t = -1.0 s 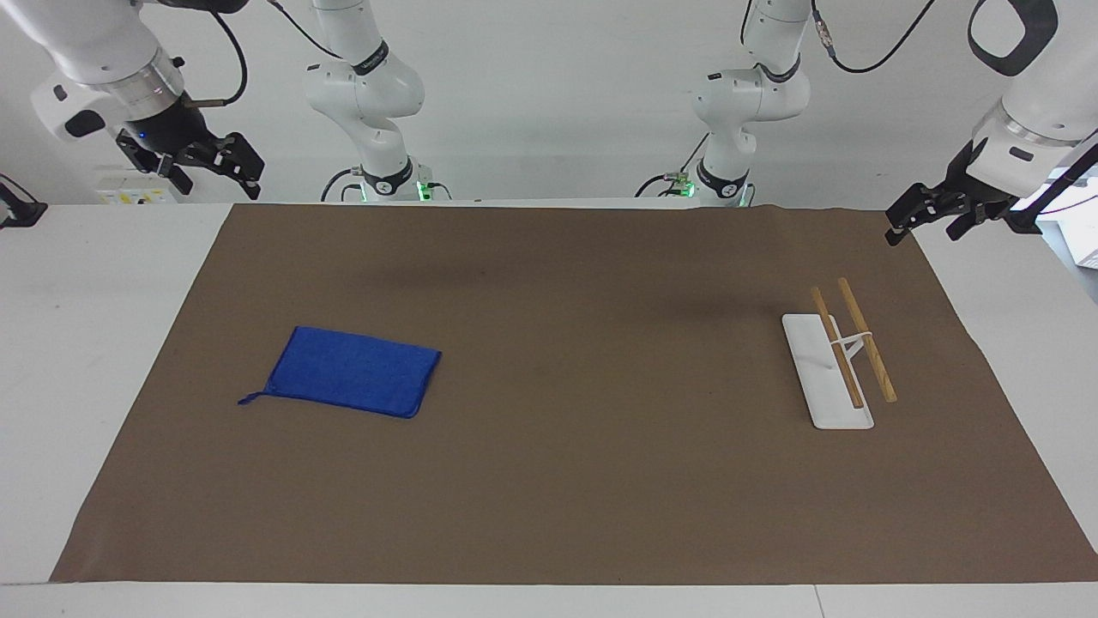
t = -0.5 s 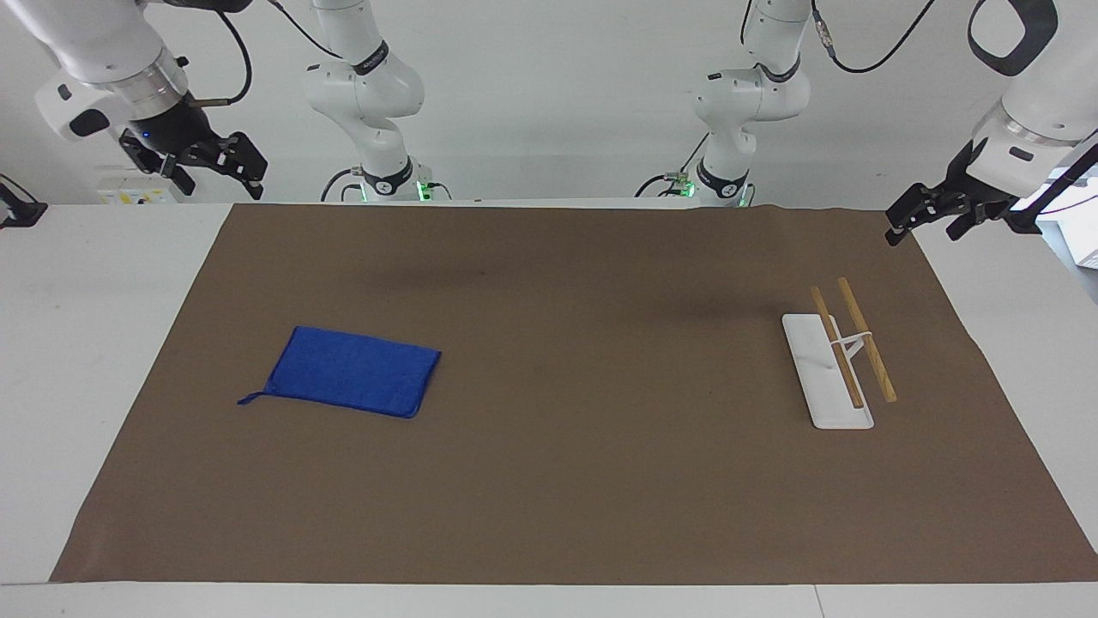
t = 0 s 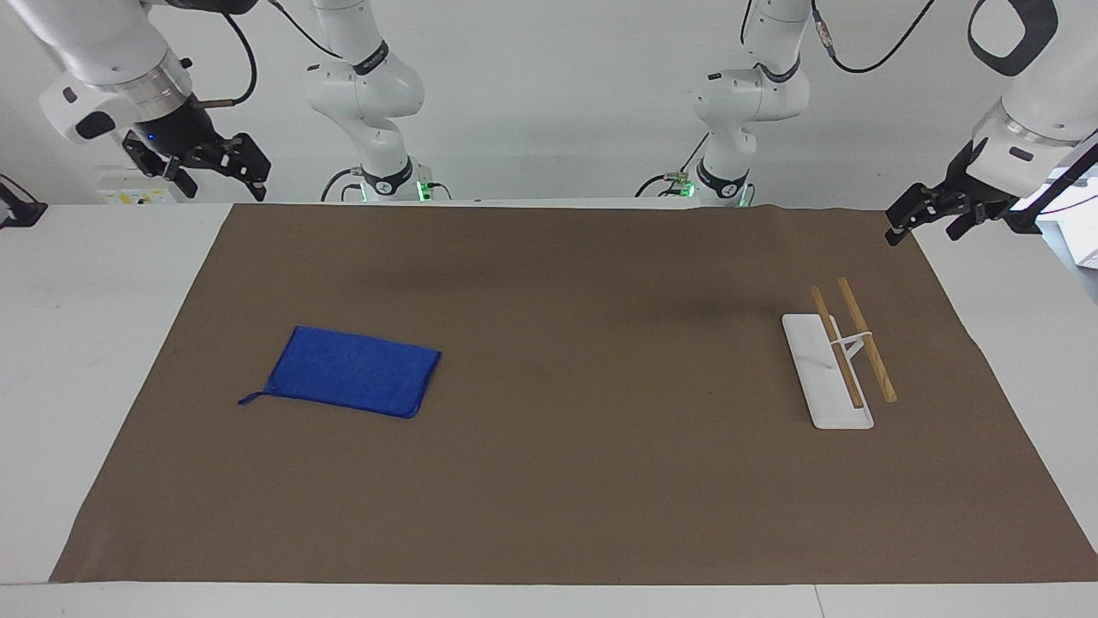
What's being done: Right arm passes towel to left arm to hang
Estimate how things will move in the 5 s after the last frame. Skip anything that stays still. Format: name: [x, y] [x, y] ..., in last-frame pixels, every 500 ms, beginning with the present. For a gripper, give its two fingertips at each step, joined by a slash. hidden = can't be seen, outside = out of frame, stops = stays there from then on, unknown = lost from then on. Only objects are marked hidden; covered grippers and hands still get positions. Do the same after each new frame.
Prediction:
blue towel: [352, 371] [352, 371] [352, 371] [352, 371] [352, 371] [352, 374] [386, 369] [503, 348] [604, 320] [632, 306] [635, 303]
robot's left gripper: [893, 241]/[949, 235] [893, 241]/[949, 235] [893, 241]/[949, 235] [893, 241]/[949, 235] [894, 241]/[950, 235] [894, 241]/[950, 235] [897, 242]/[951, 235] [865, 287]/[906, 266] [752, 331]/[773, 297] [679, 320]/[697, 283] [668, 320]/[683, 289]
robot's right gripper: [195, 192]/[259, 196] [248, 273]/[308, 272] [329, 353]/[377, 353] [340, 364]/[382, 364] [342, 362]/[382, 362] [348, 363]/[367, 363] [388, 352]/[391, 352] [493, 325]/[496, 325] [613, 303]/[614, 304] [633, 291]/[634, 292] [638, 286]/[640, 288]

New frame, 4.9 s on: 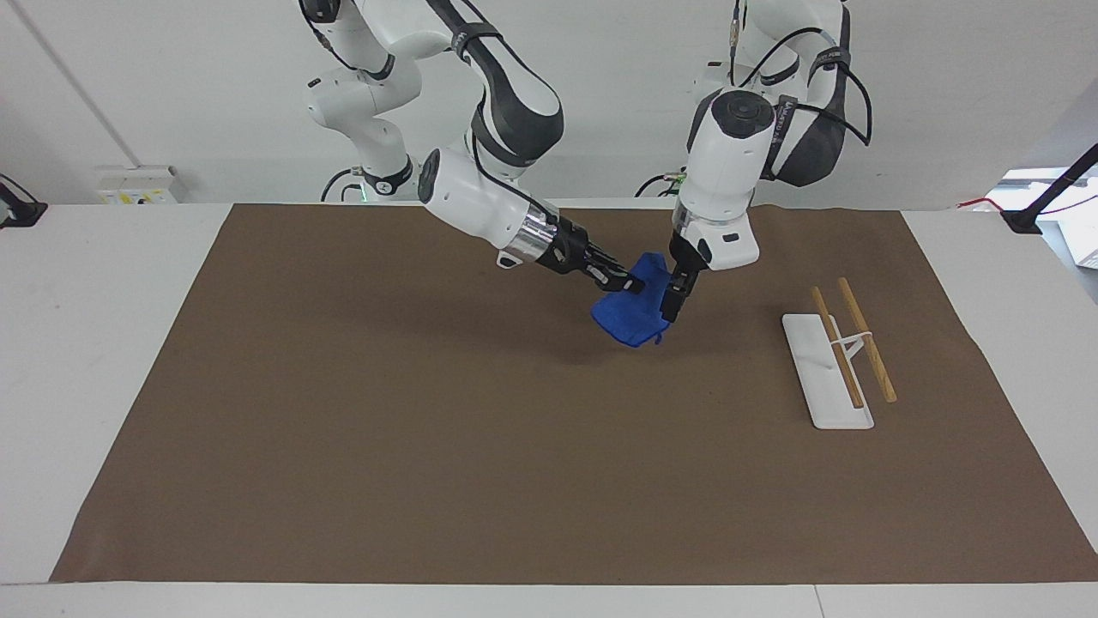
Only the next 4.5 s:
blue towel: [635, 304] [635, 302] [646, 304] [705, 327] [790, 335] [859, 340] [863, 348] [856, 346] [846, 349] [841, 352]
robot's left gripper: [669, 320]/[685, 288] [669, 309]/[672, 302] [685, 308]/[686, 307] [716, 297]/[717, 296] [821, 305]/[822, 304] [935, 310]/[936, 310] [927, 325]/[927, 324] [919, 316]/[920, 315] [924, 318]/[934, 299] [899, 284]/[934, 255]
robot's right gripper: [638, 287]/[639, 288] [640, 285]/[642, 286] [640, 284]/[642, 287] [595, 289]/[628, 299] [446, 316]/[498, 317] [265, 264]/[325, 269] [164, 207]/[226, 213] [180, 211]/[244, 215] stops

